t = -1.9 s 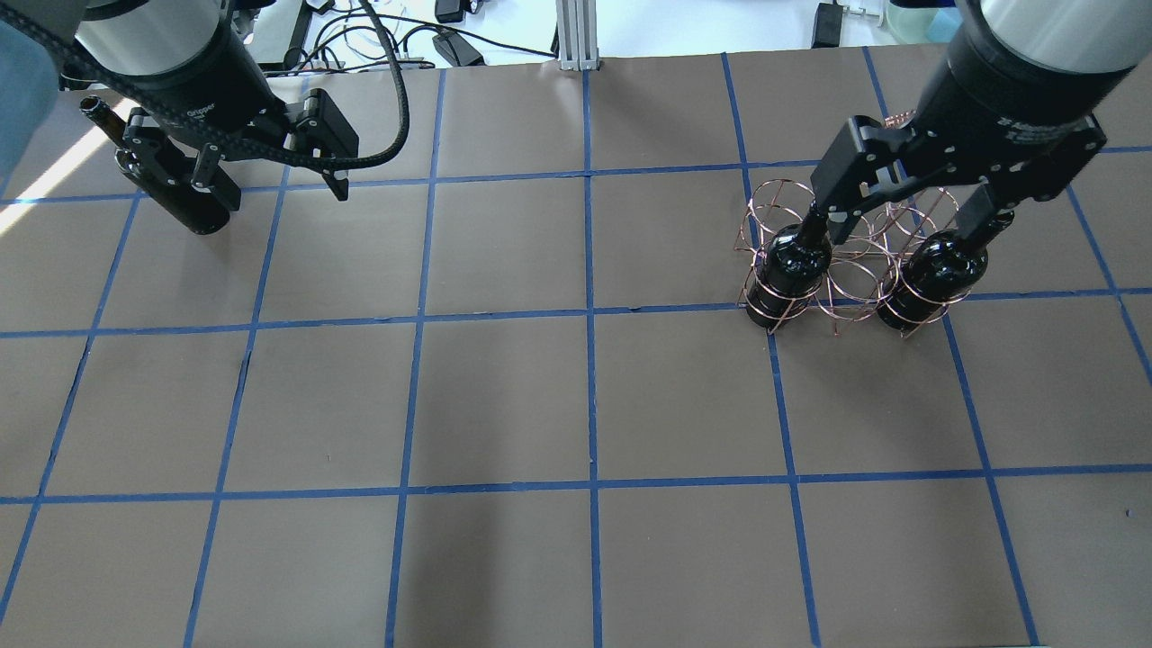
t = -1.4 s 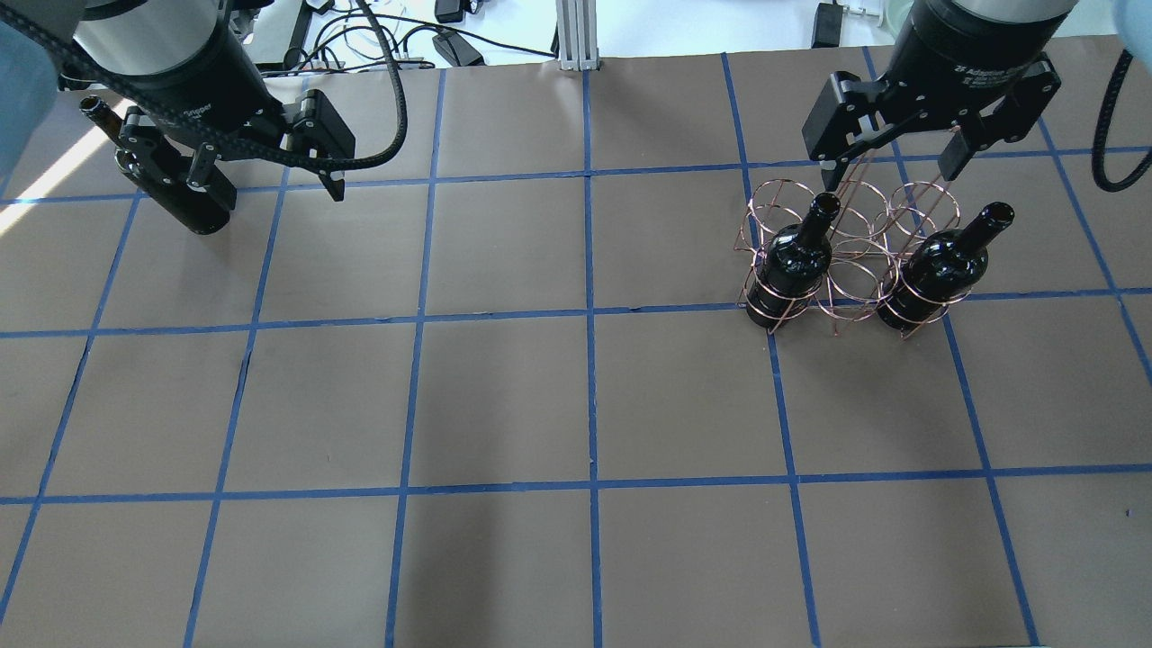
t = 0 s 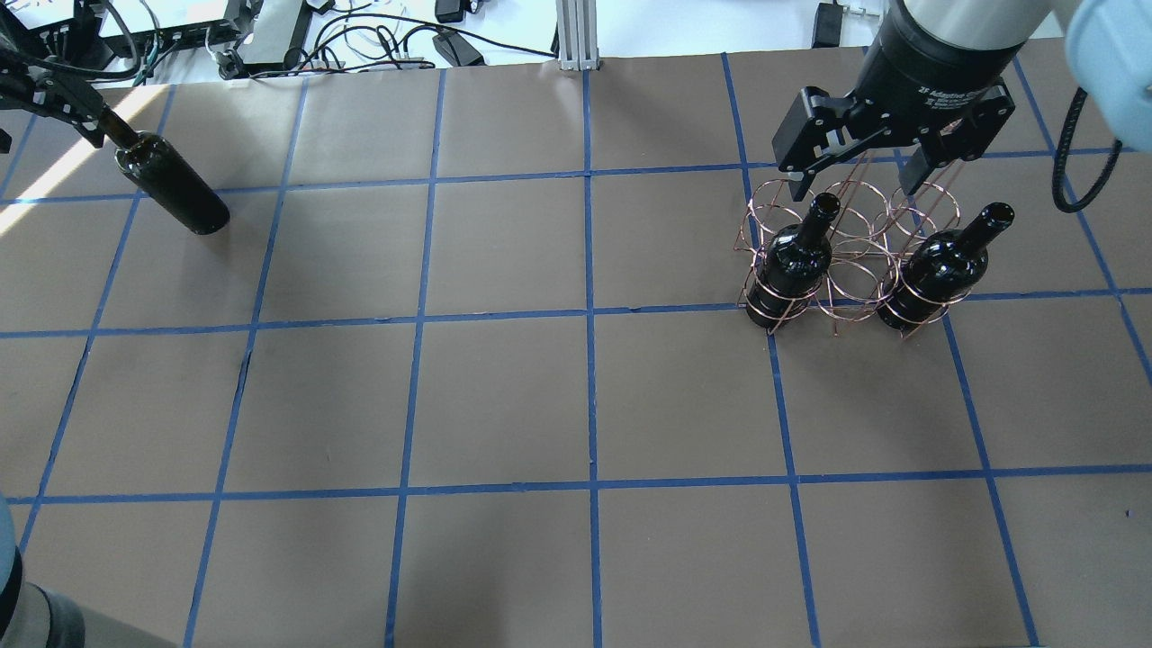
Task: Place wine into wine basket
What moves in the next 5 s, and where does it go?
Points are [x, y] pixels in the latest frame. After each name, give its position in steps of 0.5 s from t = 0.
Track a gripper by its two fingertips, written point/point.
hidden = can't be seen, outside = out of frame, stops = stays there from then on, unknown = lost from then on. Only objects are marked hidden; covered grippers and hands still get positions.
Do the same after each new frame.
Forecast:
dark wine bottle: [164, 175] [164, 175] [164, 175] [164, 175] [164, 175] [162, 176] [173, 171] [255, 187] [341, 250] [417, 271] [471, 288]
robot's left gripper: [3, 145]/[90, 140] [30, 109]/[102, 112] [54, 115]/[119, 119] [72, 124]/[135, 124] [95, 118]/[149, 117] [102, 117]/[125, 118] [108, 110]/[131, 111] [210, 118]/[235, 116] [301, 199]/[328, 192] [410, 229]/[437, 222] [439, 236]/[466, 229]

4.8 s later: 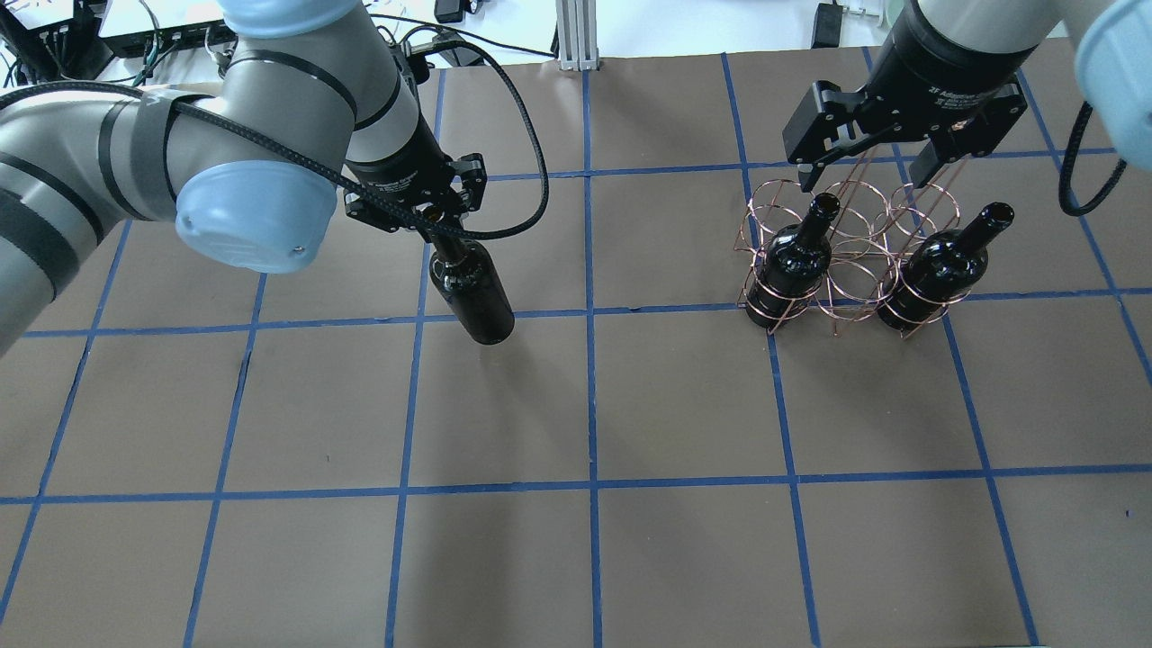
robot's left gripper: [429, 234]/[456, 227] [456, 243]/[483, 237] [447, 245]/[474, 240] [445, 248]/[473, 243] [403, 239]/[478, 223] [277, 198]/[365, 179] [207, 199]/[309, 179] [174, 188]/[276, 164] [38, 161]/[144, 132] [15, 162]/[122, 132] [16, 167]/[123, 137]
robot's right gripper: [803, 185]/[905, 182] [799, 183]/[901, 181] [798, 174]/[902, 175] [797, 169]/[904, 174] [797, 168]/[904, 173] [736, 182]/[845, 194] [583, 226]/[689, 245] [477, 233]/[572, 246] [441, 220]/[528, 232] [428, 241]/[509, 246] [423, 261]/[502, 265]

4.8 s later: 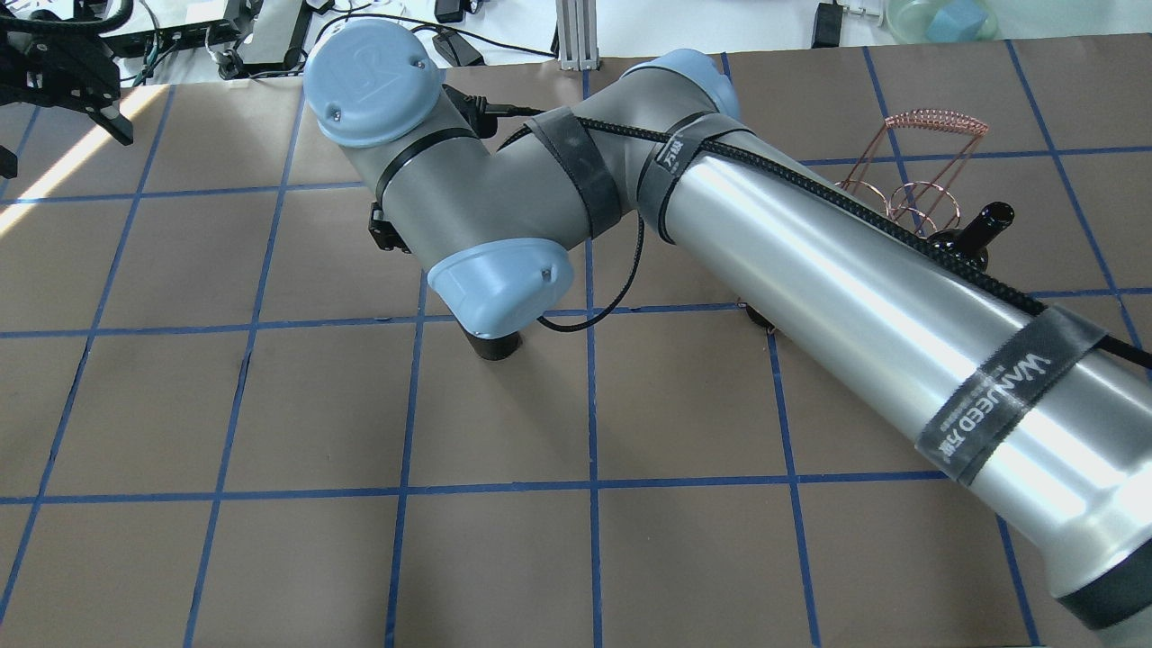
dark wine bottle: [481, 304] [481, 304] [481, 304] [481, 304] [481, 304] hidden hidden hidden [661, 277] [831, 265] [917, 231]
robot's left gripper: [16, 167]/[123, 136] [17, 169]/[125, 138] [19, 170]/[127, 139] [19, 174]/[128, 144] [22, 182]/[131, 152] [22, 184]/[131, 154] [22, 185]/[131, 155] [21, 186]/[130, 155] [25, 192]/[134, 162] [28, 195]/[136, 165] [43, 196]/[150, 166]
robot's right gripper: [427, 254]/[505, 259] [424, 266]/[496, 269] [443, 269]/[478, 271] [442, 272]/[477, 274] [426, 260]/[479, 264] [436, 266]/[483, 269] [460, 261]/[488, 262] [472, 241]/[501, 242] [635, 212]/[671, 214] [833, 193]/[875, 195] [937, 156]/[977, 159]

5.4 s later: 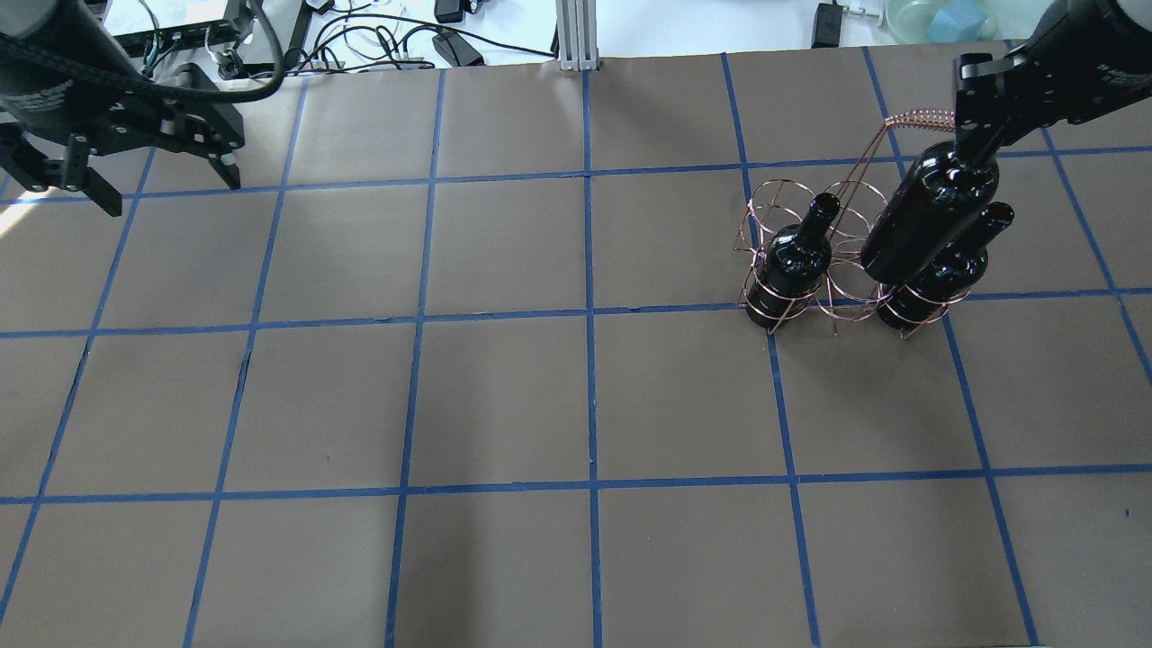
dark wine bottle: [932, 203] [929, 199] [921, 202] [912, 207] [903, 212] [898, 219] [892, 228] [883, 242] [873, 253] stops
robot's left gripper: [123, 206]/[232, 182] [237, 217]/[337, 207] [261, 183]/[357, 176] stops
robot's right gripper: [958, 136]/[996, 136] [956, 132]/[991, 132] [945, 133]/[979, 134] [936, 139]/[970, 142] [929, 142]/[962, 145] [924, 148]/[957, 151] [915, 161]/[947, 164] [904, 175]/[935, 178] [892, 190]/[921, 193] [886, 199]/[917, 202] [880, 178]/[958, 186]

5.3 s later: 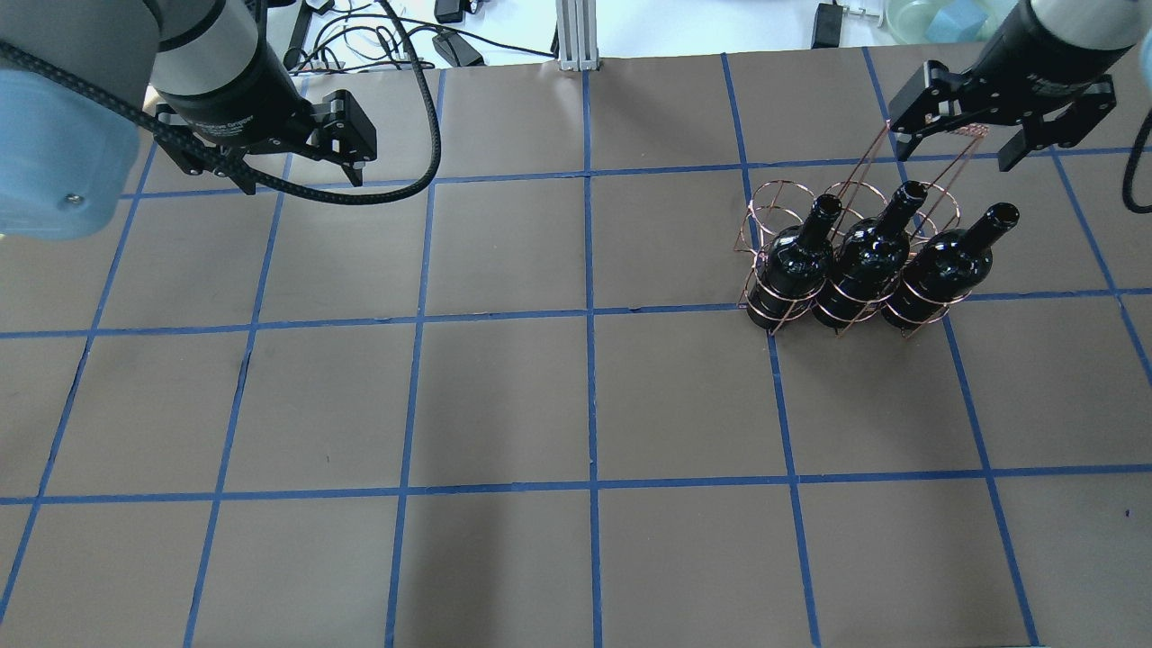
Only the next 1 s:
robot's right gripper: [900, 155]/[995, 165] [903, 178]/[1012, 189] [843, 178]/[955, 183]

